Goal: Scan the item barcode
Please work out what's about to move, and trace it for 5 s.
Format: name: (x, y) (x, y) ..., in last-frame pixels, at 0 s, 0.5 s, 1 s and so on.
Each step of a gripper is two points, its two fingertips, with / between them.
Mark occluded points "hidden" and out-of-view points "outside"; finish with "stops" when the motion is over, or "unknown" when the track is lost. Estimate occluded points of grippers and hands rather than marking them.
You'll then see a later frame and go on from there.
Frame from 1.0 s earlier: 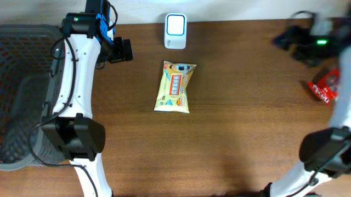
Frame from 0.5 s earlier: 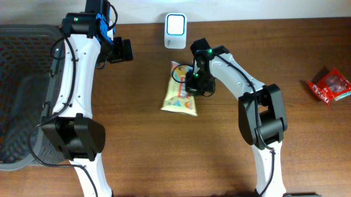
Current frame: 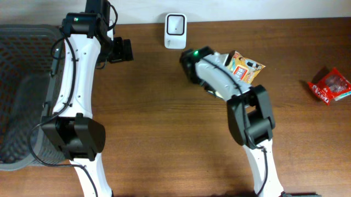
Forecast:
yellow snack bag: (237, 76) (231, 81) (215, 70) (197, 55) (178, 39) (305, 77) (313, 75) stops
robot's right gripper: (232, 84)/(233, 84) (222, 77)/(242, 84) (195, 65)/(195, 65) (177, 64)/(177, 65) (172, 44)/(172, 44) (318, 60)/(322, 65) (311, 97)/(335, 122) (255, 131)/(277, 144) (244, 119)/(271, 114) (244, 121)/(273, 117) (244, 121)/(273, 117)

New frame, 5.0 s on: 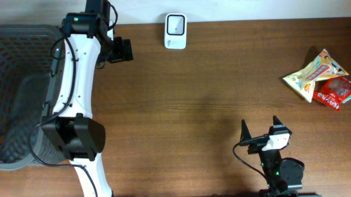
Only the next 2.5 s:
robot's left gripper: (100, 62)/(128, 56) (113, 77)/(144, 78) (97, 124)/(129, 127) (86, 125)/(116, 123) (83, 126)/(113, 123) (83, 126)/(113, 123)

